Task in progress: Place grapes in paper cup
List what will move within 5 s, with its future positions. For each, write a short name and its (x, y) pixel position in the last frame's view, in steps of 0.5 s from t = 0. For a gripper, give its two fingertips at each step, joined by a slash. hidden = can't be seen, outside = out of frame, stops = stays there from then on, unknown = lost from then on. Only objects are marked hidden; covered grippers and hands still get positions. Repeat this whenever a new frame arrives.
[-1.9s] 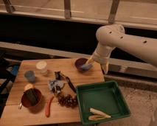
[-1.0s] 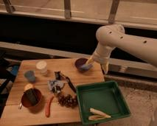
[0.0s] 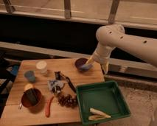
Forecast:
robot's right gripper: (89, 65)/(107, 72) (86, 68)/(105, 74) (77, 77)/(96, 80) (73, 80)/(92, 81) (69, 81)/(88, 82) (59, 88)/(77, 87) (55, 91)/(73, 89) (55, 93)/(73, 91) (55, 96)/(72, 95) (57, 100)/(74, 100) (61, 102)/(71, 102)

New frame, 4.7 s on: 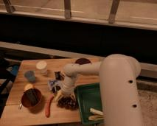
bunch of dark red grapes: (68, 103) (66, 101) (64, 99) (61, 89) (60, 70) (62, 70) (68, 69) (59, 65) (52, 62) (51, 61) (43, 60)
robot's right gripper: (58, 101)/(73, 102) (64, 101)/(69, 102) (65, 98)/(66, 98) (63, 83)/(64, 83) (62, 64)/(63, 64) (64, 65)/(65, 65) (72, 63)/(73, 64) (63, 59)/(64, 59) (51, 55)/(52, 55) (50, 55)/(51, 55) (41, 53)/(42, 53)

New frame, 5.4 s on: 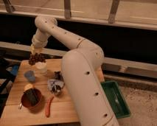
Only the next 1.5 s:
bunch of dark red grapes: (37, 59) (38, 59) (40, 60) (41, 62)
robot's right gripper: (36, 53)/(37, 53) (38, 53)/(39, 53) (35, 55)/(44, 54) (33, 56)/(47, 55)

